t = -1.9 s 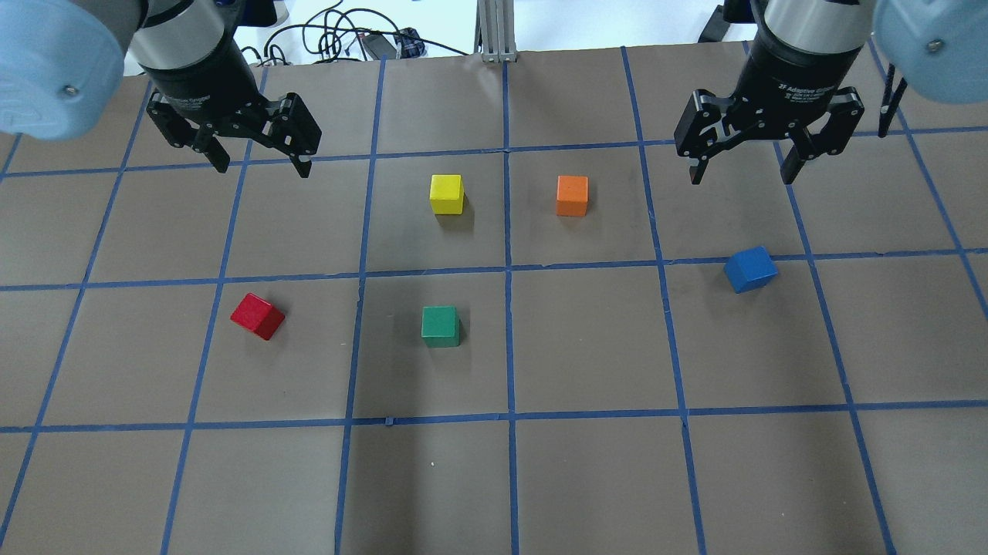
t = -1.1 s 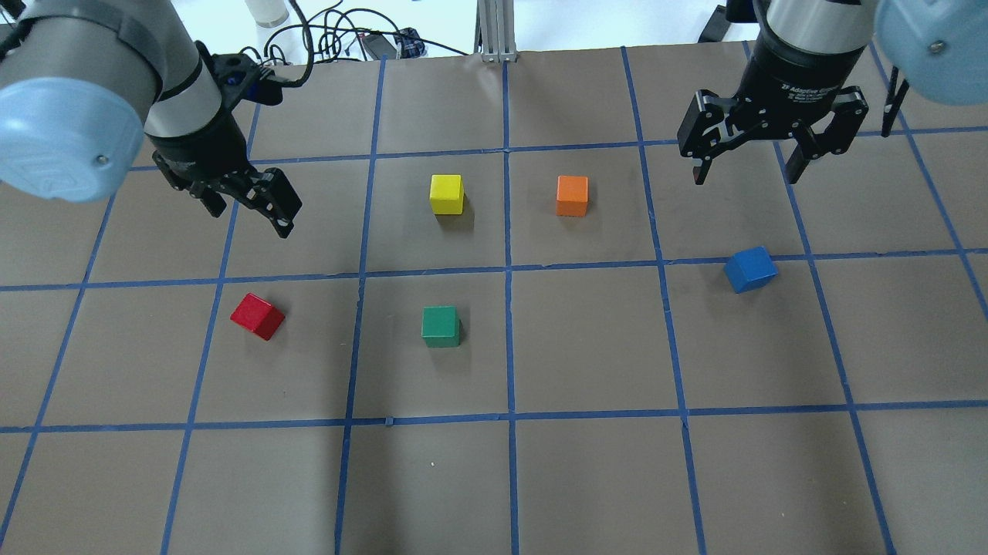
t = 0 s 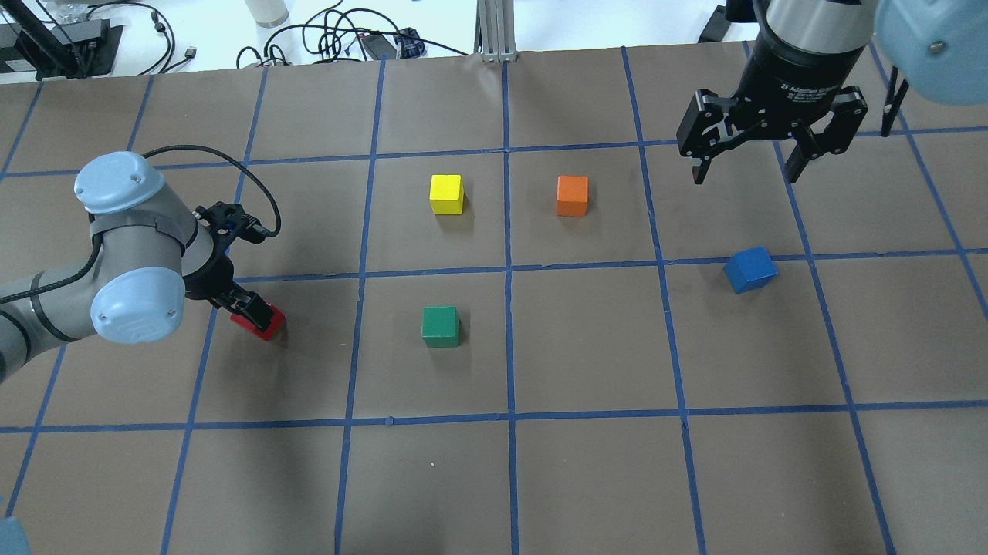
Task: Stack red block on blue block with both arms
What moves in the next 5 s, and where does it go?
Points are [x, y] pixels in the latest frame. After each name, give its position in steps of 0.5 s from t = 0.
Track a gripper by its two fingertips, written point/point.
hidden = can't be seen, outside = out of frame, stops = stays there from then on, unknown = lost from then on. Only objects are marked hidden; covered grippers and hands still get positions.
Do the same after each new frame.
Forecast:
red block: [258, 316] [258, 309] [329, 268] [428, 248] [487, 257] [504, 259] [513, 255] stops
robot's left gripper: [222, 304]/[264, 325] [241, 308]/[267, 318] [313, 269]/[344, 276] [420, 248]/[454, 251] [473, 262]/[506, 260] [487, 263]/[519, 261] [476, 249]/[531, 246] [432, 213]/[492, 215] [345, 201]/[408, 213] [274, 196]/[342, 211] [250, 193]/[322, 208]
robot's right gripper: [700, 178]/[783, 178] [701, 178]/[784, 178] [701, 178]/[785, 178] [701, 180]/[784, 180] [702, 183]/[785, 183] [704, 183]/[787, 183] [703, 183]/[786, 183] [696, 190]/[778, 192] [683, 171]/[761, 175] [629, 143]/[697, 163] [542, 161]/[597, 190]

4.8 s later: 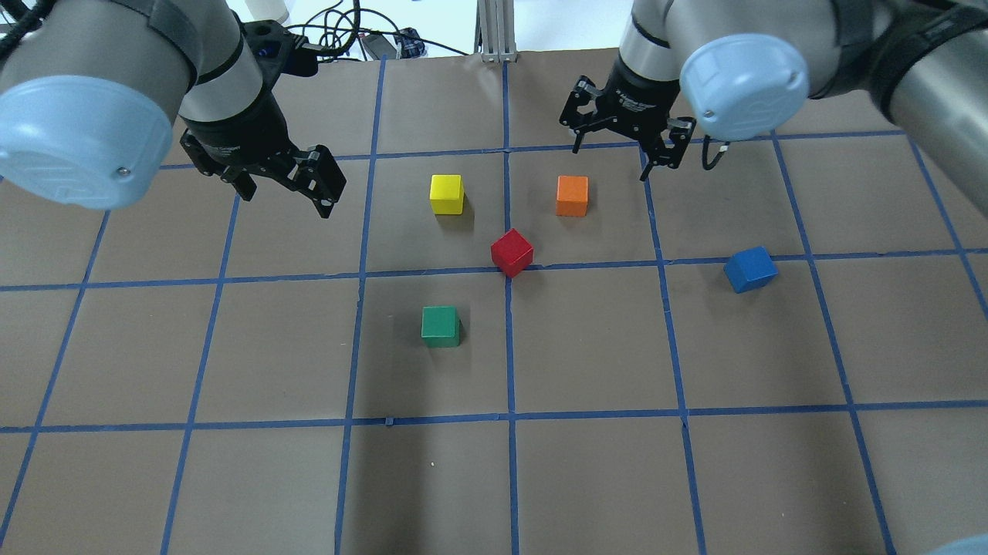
red block: [513, 253] [513, 253] [513, 253] [513, 253] [513, 253] [512, 253] [510, 252] [519, 239] [565, 219] [653, 210] [730, 220]
robot's right gripper: [580, 149]/[641, 175] [523, 172]/[571, 205] [504, 199]/[547, 232] [502, 216]/[543, 247] [501, 227]/[542, 257] [499, 232]/[538, 261] [496, 241]/[523, 262] [500, 232]/[524, 250] [546, 215]/[577, 229] [633, 204]/[671, 212] [718, 221]/[757, 222]

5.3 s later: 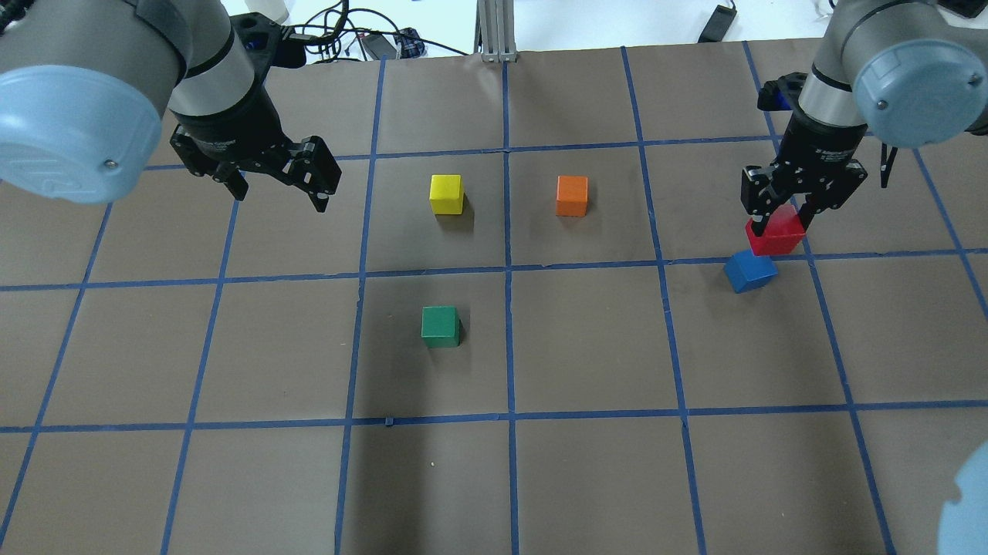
red block: [775, 230] [783, 241] [775, 242] [771, 244] [767, 246] stops
robot's right gripper: [756, 232]/[794, 230] [767, 245]/[802, 239] [759, 246]/[793, 240] [752, 245]/[785, 239] [750, 247]/[783, 241] [749, 250]/[783, 245] [749, 255]/[782, 249] [744, 255]/[789, 247] [744, 241]/[801, 231] [751, 194]/[817, 185] [724, 167]/[800, 158]

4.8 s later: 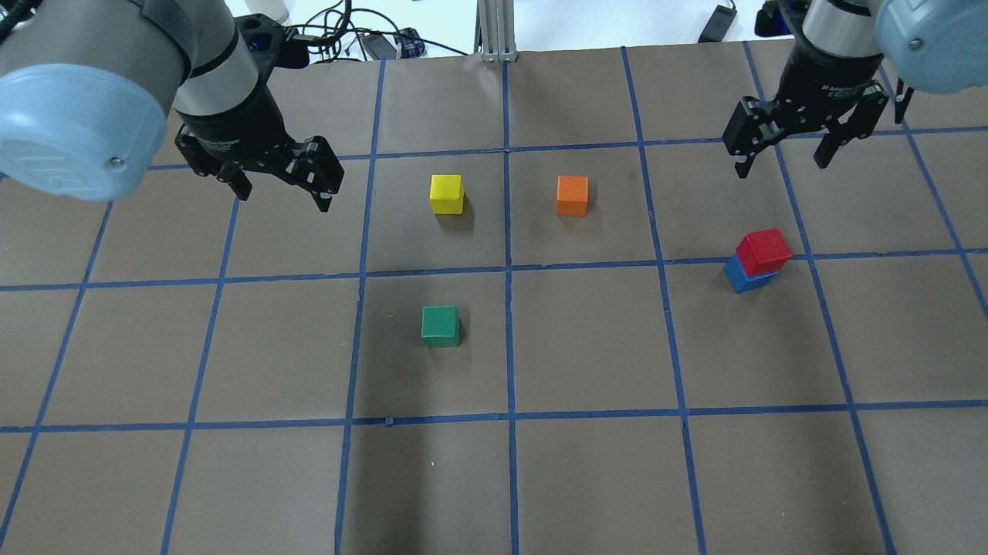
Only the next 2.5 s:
robot's right gripper: [741, 173]/[814, 164] [715, 171]/[793, 162] [710, 176]/[790, 166] [699, 177]/[779, 173] [705, 180]/[786, 175] [706, 181]/[787, 176]

